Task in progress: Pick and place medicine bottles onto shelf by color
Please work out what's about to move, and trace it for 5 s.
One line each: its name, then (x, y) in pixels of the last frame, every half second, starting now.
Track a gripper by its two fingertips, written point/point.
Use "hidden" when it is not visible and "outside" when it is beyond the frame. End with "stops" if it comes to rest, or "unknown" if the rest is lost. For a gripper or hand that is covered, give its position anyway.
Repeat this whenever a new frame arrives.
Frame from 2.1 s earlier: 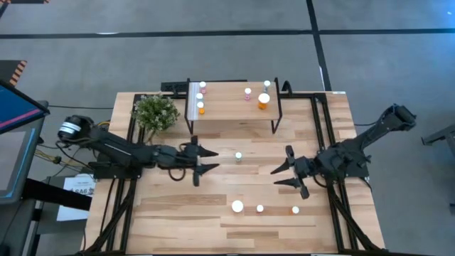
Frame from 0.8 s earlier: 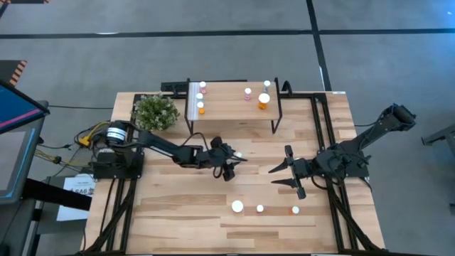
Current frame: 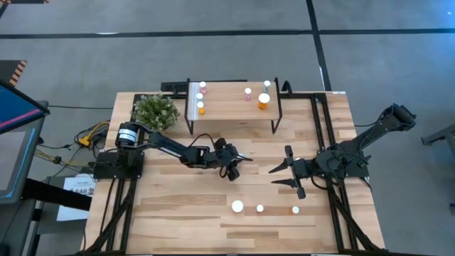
small green medicine bottle: (238, 157) (241, 140) (243, 123) (245, 108) (245, 101) (246, 102) (247, 105) stops
robot's left gripper: (240, 156)/(242, 160) (245, 145)/(247, 149) (246, 122)/(248, 126) (244, 104)/(247, 107) (246, 96)/(248, 100) (246, 101)/(248, 104) (247, 104)/(249, 107) (244, 105)/(248, 110) (238, 102)/(243, 108) (237, 109)/(240, 117) (239, 144)/(240, 154)

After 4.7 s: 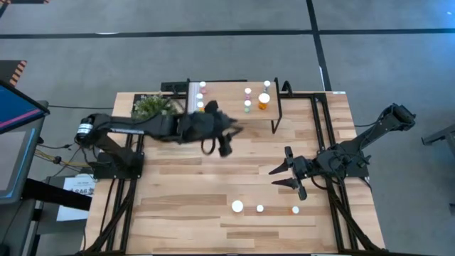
robot's left gripper: (237, 120)/(240, 129) (241, 156)/(242, 166) (235, 180)/(234, 190) (240, 201)/(238, 210) (242, 200)/(239, 212) (238, 203)/(235, 215) (239, 199)/(237, 211) (239, 200)/(237, 214) (238, 200)/(237, 216) (237, 200)/(236, 215) (241, 202)/(239, 215)

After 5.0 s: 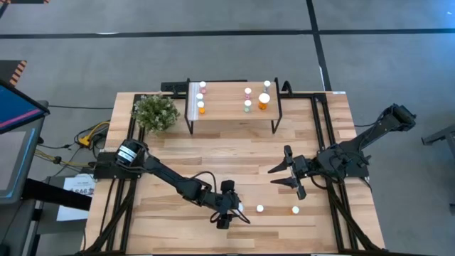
large orange medicine bottle: (237, 208) (243, 206) (240, 173) (232, 110) (221, 80) (223, 85) (225, 90) (225, 90) hidden (225, 90) (225, 90)
robot's left gripper: (241, 202)/(239, 215) (245, 203)/(243, 211) (245, 168)/(244, 177) (234, 103)/(238, 112) (221, 77)/(226, 83) (225, 84)/(229, 90) (224, 86)/(229, 93) (223, 80)/(230, 89) (229, 71)/(236, 82) (246, 121)/(249, 136) (248, 177)/(247, 193)

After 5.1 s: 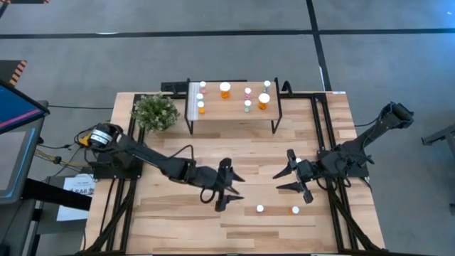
small pink medicine bottle: (259, 208) (259, 208) (259, 208) (259, 208) (260, 201) (260, 181) (242, 117) (228, 102) (225, 100) stops
robot's left gripper: (245, 181)/(244, 196) (252, 194)/(251, 209) (262, 203)/(260, 218) (261, 205)/(261, 214) (263, 204)/(263, 209) (263, 180)/(263, 185) (243, 115)/(245, 120) (229, 100)/(232, 103) (224, 97)/(227, 100) stops
robot's right gripper: (276, 188)/(273, 178) (276, 186)/(272, 176) (276, 186)/(272, 176) (276, 186)/(272, 176) (276, 186)/(272, 176) (277, 188)/(274, 178) (282, 195)/(278, 185) stops

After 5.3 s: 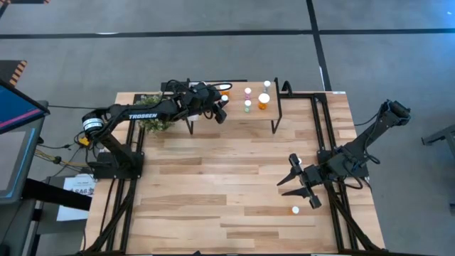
robot's left gripper: (225, 98)/(227, 101) (224, 98)/(228, 103) (227, 97)/(232, 104) (236, 94)/(240, 101) (240, 120)/(241, 130) (209, 138)/(210, 146) (203, 150)/(203, 157) stops
robot's right gripper: (282, 195)/(277, 185) (282, 195)/(277, 185) (282, 195)/(277, 185) (283, 196)/(278, 186) (290, 202)/(284, 192) (270, 197)/(266, 187) (280, 168)/(282, 162) (298, 159)/(302, 154) stops

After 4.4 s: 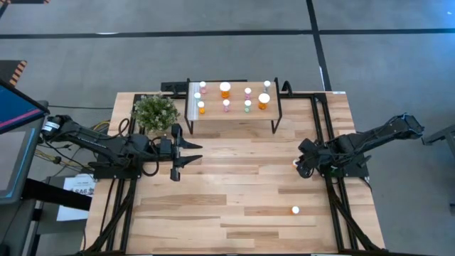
small orange medicine bottle: (296, 164) (296, 164) (296, 164) hidden hidden (279, 144) (267, 110) stops
robot's right gripper: (297, 163)/(301, 157) (297, 161)/(301, 156) (296, 163)/(300, 157) (296, 164)/(299, 158) (294, 164)/(297, 159) (278, 148)/(280, 142) (266, 114)/(268, 108) (271, 113)/(273, 108) (271, 111)/(273, 107) (269, 113)/(272, 107) (272, 111)/(275, 104)

